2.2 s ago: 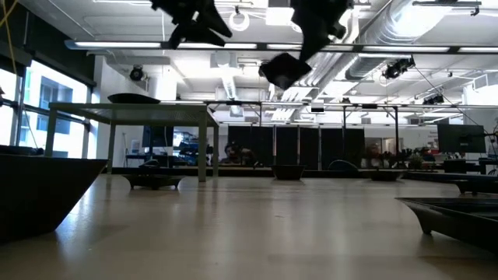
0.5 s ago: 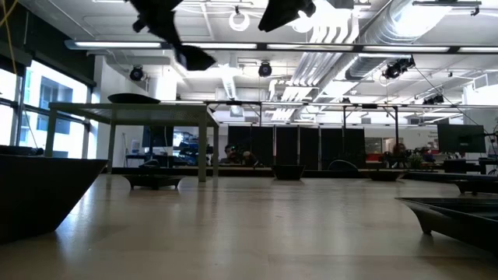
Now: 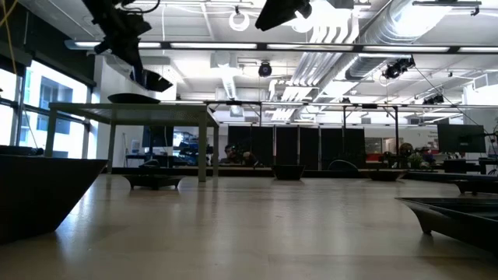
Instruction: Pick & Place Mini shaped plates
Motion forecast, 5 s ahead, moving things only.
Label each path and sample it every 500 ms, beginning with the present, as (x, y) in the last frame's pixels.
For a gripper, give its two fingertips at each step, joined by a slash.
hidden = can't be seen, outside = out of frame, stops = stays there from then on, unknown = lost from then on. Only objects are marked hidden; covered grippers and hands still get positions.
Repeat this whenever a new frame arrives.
small black square bowl: (152, 80) (152, 96) hidden hidden hidden hidden hidden hidden hidden hidden hidden
robot's left gripper: (142, 70)/(142, 70) (142, 86)/(142, 86) (137, 89)/(141, 89) (156, 60)/(156, 60) (185, 46)/(185, 46) (160, 55)/(160, 55) (129, 109)/(130, 109) (126, 153)/(132, 149) (135, 158)/(141, 156) (137, 166)/(148, 162) (134, 178)/(142, 173)
robot's right gripper: (257, 27)/(261, 29) (256, 26)/(261, 28) (256, 26)/(261, 28) (261, 34)/(262, 35) (279, 61)/(279, 62) (302, 54)/(302, 54) (302, 54)/(302, 54) (302, 54)/(302, 54) (302, 54)/(302, 54) (301, 53)/(301, 53) (299, 49)/(299, 49)

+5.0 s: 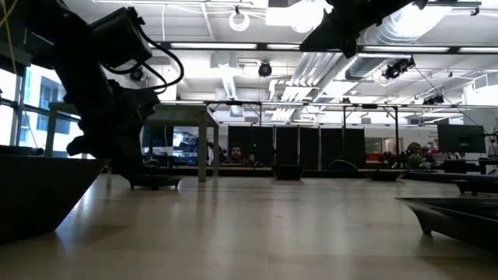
black footed mini plate: (154, 181) (143, 158) (160, 115) (198, 75) (203, 96) (202, 102) hidden hidden hidden hidden hidden
robot's left gripper: (134, 178)/(142, 173) (132, 181)/(136, 179) (172, 114)/(172, 114) (191, 75)/(191, 75) (196, 96)/(196, 96) (194, 101)/(196, 99) (191, 90)/(193, 88) (206, 64)/(206, 64) (194, 30)/(194, 30) (185, 48)/(185, 48) (185, 45)/(185, 45)
robot's right gripper: (299, 49)/(299, 49) (299, 48)/(299, 48) (298, 48)/(299, 48) (298, 47)/(298, 47) (298, 47)/(298, 47) (298, 47)/(298, 47) (298, 47)/(298, 47) (303, 55)/(303, 55) (331, 73)/(331, 73) (416, 127)/(413, 131) (442, 148)/(431, 153)

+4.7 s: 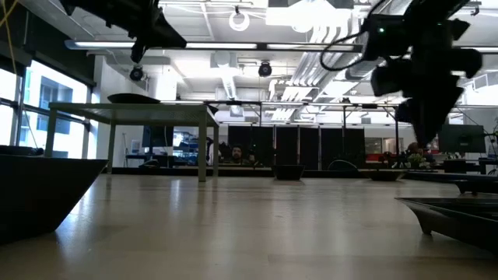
black footed mini plate: (480, 187) (480, 187) (480, 187) (479, 187) (368, 120) (264, 61) (225, 70) (201, 93) (191, 101) stops
robot's left gripper: (186, 45)/(186, 45) (184, 44)/(184, 44) (179, 42)/(179, 42) (174, 44)/(174, 44) (174, 45)/(174, 45) (173, 47)/(173, 47) (173, 47)/(173, 47) (172, 48)/(172, 48) (170, 51)/(170, 51) (161, 45)/(161, 45) (157, 45)/(157, 45)
robot's right gripper: (429, 143)/(424, 149) (442, 151)/(426, 155) (470, 180)/(450, 184) (466, 188)/(465, 188) (387, 139)/(387, 140) (261, 57)/(262, 58) (227, 81)/(227, 81) (213, 79)/(214, 81) (216, 77)/(218, 79) (196, 78)/(198, 79) (204, 90)/(213, 96)

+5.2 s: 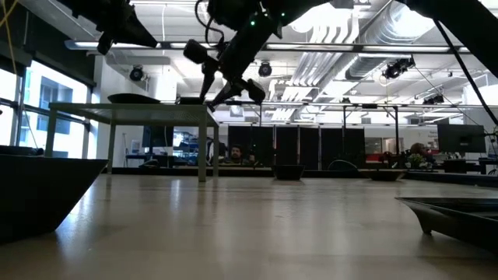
robot's left gripper: (157, 45)/(157, 45) (157, 45)/(157, 45) (157, 45)/(157, 45) (157, 45)/(157, 45) (157, 45)/(157, 45) (157, 45)/(157, 45) (163, 43)/(163, 43) (174, 73)/(174, 73) (144, 75)/(144, 75) (63, 101)/(63, 86) outside
robot's right gripper: (202, 100)/(211, 105) (206, 106)/(208, 107) (200, 94)/(200, 94) (210, 88)/(210, 88) (212, 92)/(213, 93) (212, 76)/(216, 80) (214, 49)/(215, 49) (298, 40)/(298, 41) (327, 50)/(327, 50) (327, 52)/(327, 52) (328, 54)/(328, 54)

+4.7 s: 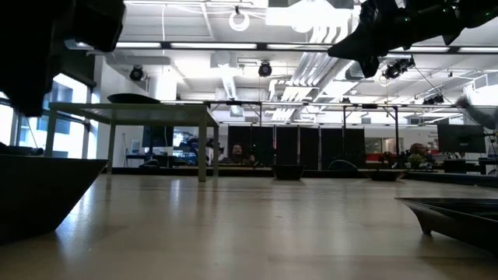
black square bowl: (34, 195) (34, 195) (34, 195) (74, 128) (176, 48) (187, 48) (172, 68) (158, 88) (155, 93) (152, 98) (150, 103)
robot's left gripper: (33, 114)/(36, 96) outside outside (18, 116)/(18, 115) (162, 49)/(162, 49) (165, 40)/(165, 40) (140, 62)/(140, 62) (138, 78)/(138, 78) (137, 88)/(137, 88) (132, 90)/(139, 88) (138, 70)/(141, 69)

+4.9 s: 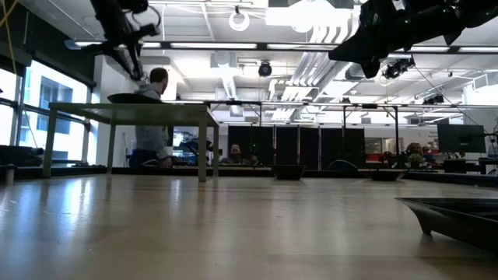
shallow black round dish: hidden hidden hidden hidden hidden hidden hidden hidden (295, 118) (230, 143) (193, 171)
robot's left gripper: (134, 76)/(140, 74) (193, 39)/(193, 39) (216, 27)/(216, 27) (202, 24)/(202, 24) (199, 28)/(199, 28) (199, 27)/(199, 27) (199, 27)/(199, 27) (199, 27)/(199, 27) (198, 28)/(198, 28) (187, 27)/(187, 27) (173, 41)/(173, 41)
robot's right gripper: (328, 56)/(328, 56) (341, 63)/(341, 63) (387, 82)/(387, 82) outside outside outside outside outside (381, 105)/(381, 105) (261, 142)/(261, 142) (222, 153)/(224, 154)

